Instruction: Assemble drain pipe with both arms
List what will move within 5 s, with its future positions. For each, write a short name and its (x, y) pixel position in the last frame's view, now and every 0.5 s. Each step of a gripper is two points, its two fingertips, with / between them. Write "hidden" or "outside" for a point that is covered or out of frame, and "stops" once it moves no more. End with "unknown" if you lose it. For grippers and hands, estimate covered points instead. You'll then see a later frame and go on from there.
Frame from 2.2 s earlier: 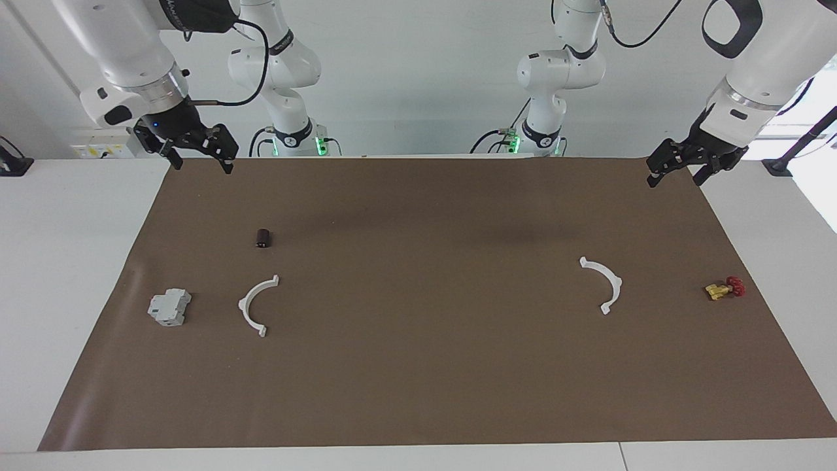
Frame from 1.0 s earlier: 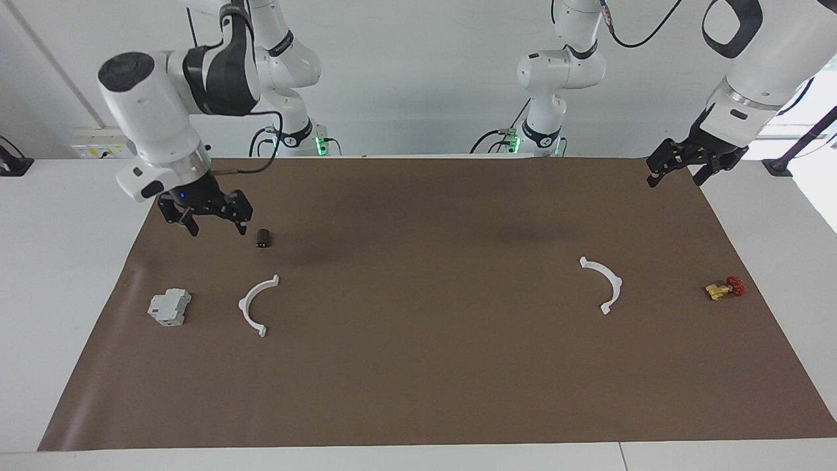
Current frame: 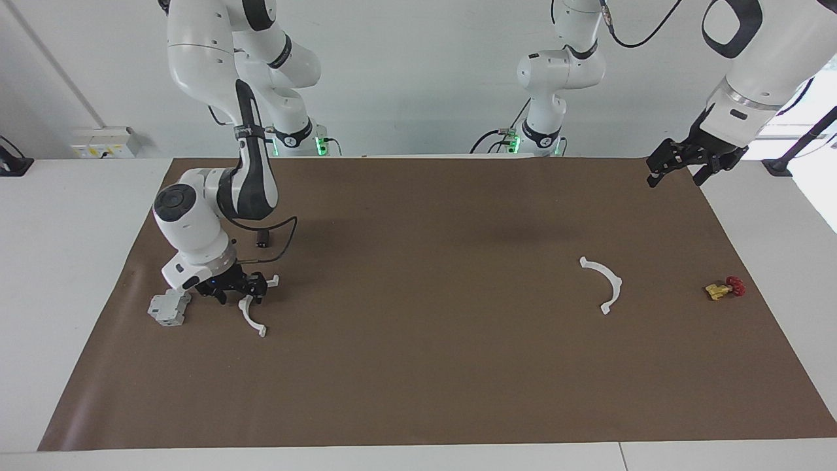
white half-ring pipe clamp: (255, 304) (255, 304) (271, 299) (377, 280) (401, 281) (403, 282) stops
white half-ring pipe clamp: (607, 283) (607, 283) (607, 283) (607, 283) (607, 283) (607, 283) (607, 283) (607, 283) (606, 283) (599, 281) (544, 279)
robot's left gripper: (654, 183)/(697, 181) (654, 183)/(697, 181) (654, 183)/(697, 181) (654, 183)/(697, 181) (652, 183)/(695, 181) (650, 209)/(691, 206) (621, 249)/(657, 246) (608, 278)/(638, 275) (613, 284)/(624, 283) (610, 281)/(617, 281) (552, 278)/(560, 277)
robot's right gripper: (224, 300)/(257, 300) (231, 303)/(252, 303) (253, 302)/(262, 301) (369, 279)/(377, 279) (386, 282)/(394, 282) (391, 284)/(400, 284) (371, 278)/(404, 280) (258, 202)/(303, 208) (213, 152)/(260, 157) (206, 161)/(253, 165) (195, 162)/(242, 167)

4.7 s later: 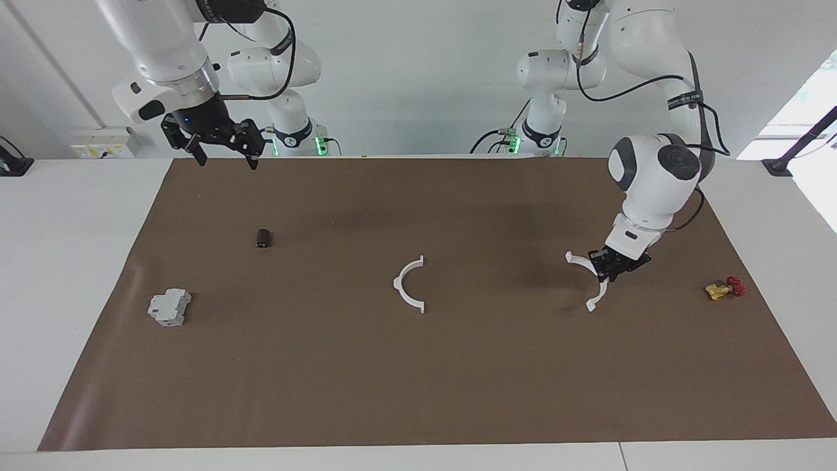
white half-ring pipe clamp: (592, 279) (513, 279) (454, 282) (444, 283) (438, 284) stops
robot's left gripper: (598, 280)/(606, 279) (523, 277)/(531, 276) (459, 283)/(466, 283) (448, 286)/(455, 286) (444, 284)/(451, 284) stops
robot's right gripper: (203, 161)/(251, 166) (192, 162)/(239, 167) (182, 162)/(229, 167) stops

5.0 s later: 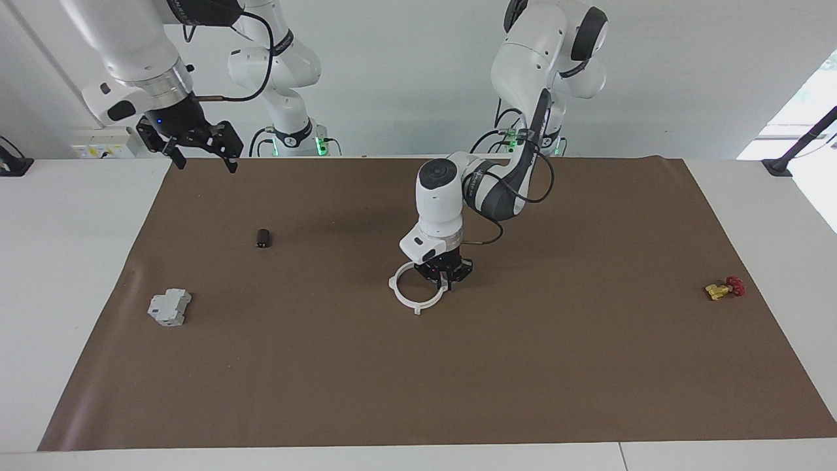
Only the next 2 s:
robot's left gripper: (437, 287)/(450, 288) (430, 285)/(464, 286) (500, 274)/(538, 269) (580, 259)/(618, 255) (643, 210)/(684, 206)

